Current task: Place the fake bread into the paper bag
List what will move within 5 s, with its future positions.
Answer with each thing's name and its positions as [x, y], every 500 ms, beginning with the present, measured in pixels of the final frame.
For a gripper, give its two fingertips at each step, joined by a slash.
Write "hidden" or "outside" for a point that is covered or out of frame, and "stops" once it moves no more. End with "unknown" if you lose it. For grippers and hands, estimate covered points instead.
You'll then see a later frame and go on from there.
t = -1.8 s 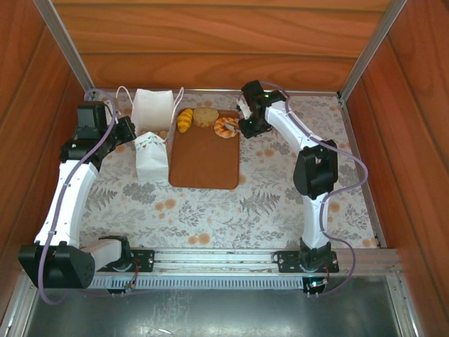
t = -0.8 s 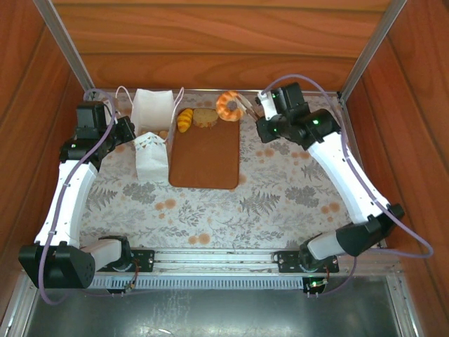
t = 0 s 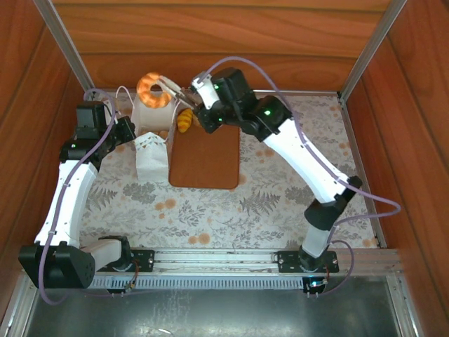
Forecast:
ring-shaped bread: [154, 90] [160, 123] [156, 131] stops
bread slice: [206, 117] hidden [206, 117] [206, 117] [206, 117] [206, 117] [211, 116] [219, 95] [210, 76] [183, 97] [157, 118]
metal tongs with white tips: [185, 99] [184, 117] [196, 91] [217, 106] [239, 121] [233, 121] [237, 120] [249, 106] [245, 90] [219, 92] [192, 95]
robot's right gripper: [196, 111]/[201, 108] [192, 123]/[200, 116] [206, 106]/[217, 98] [242, 116]/[252, 115] [237, 126]/[245, 126] [230, 125]/[237, 126] [231, 128]/[236, 128] [252, 115]/[257, 115] [235, 96]/[241, 94] [200, 116]/[205, 113] [199, 106]/[209, 100]

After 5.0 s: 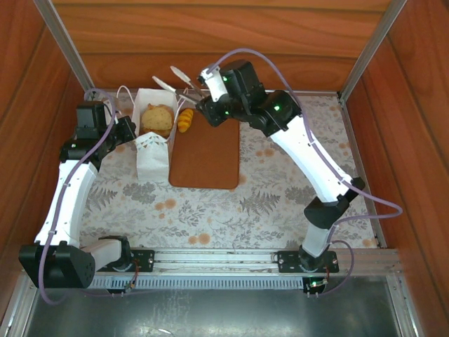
yellow croissant: [184, 120] [184, 120] [184, 120] [184, 120] [184, 121] [191, 121] [193, 105] [182, 67] [166, 87] [158, 117] [158, 130]
metal tongs with white tips: [192, 95] [238, 101] [208, 128] [204, 129] [199, 129] [206, 129] [213, 118] [210, 89] [193, 104] [180, 116] [198, 110]
robot's right gripper: [199, 106]/[209, 100] [237, 109]/[246, 108] [209, 134]/[217, 132] [200, 131]/[209, 128] [197, 135]/[206, 133] [205, 140]/[211, 138] [221, 131]/[227, 129] [222, 101]/[228, 98] [186, 120]/[191, 117] [186, 132]/[194, 125] [200, 113]/[208, 107]

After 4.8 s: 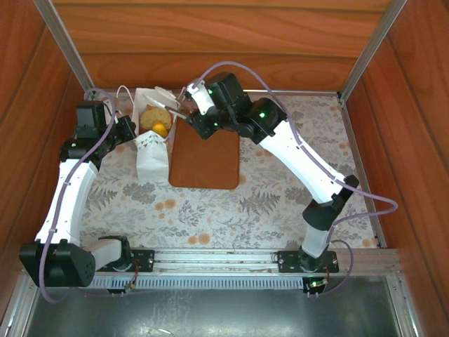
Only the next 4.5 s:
metal tongs with white tips: [180, 110] [225, 111] [230, 158] [228, 174] [229, 182] stops
robot's left gripper: [134, 124]/[135, 124] [128, 125]/[137, 122] [99, 126]/[123, 117] [73, 146]/[99, 133] [62, 164]/[86, 146] [72, 165]/[94, 147] [86, 169]/[107, 153] [100, 159]/[123, 149] [102, 153]/[126, 146] [109, 153]/[133, 149]
robot's right gripper: [188, 121]/[196, 115] [237, 114]/[245, 109] [235, 170]/[241, 166] [231, 184]/[239, 179] [232, 196]/[248, 189] [259, 152]/[284, 150] [296, 156]/[319, 163] [287, 151]/[309, 153] stops

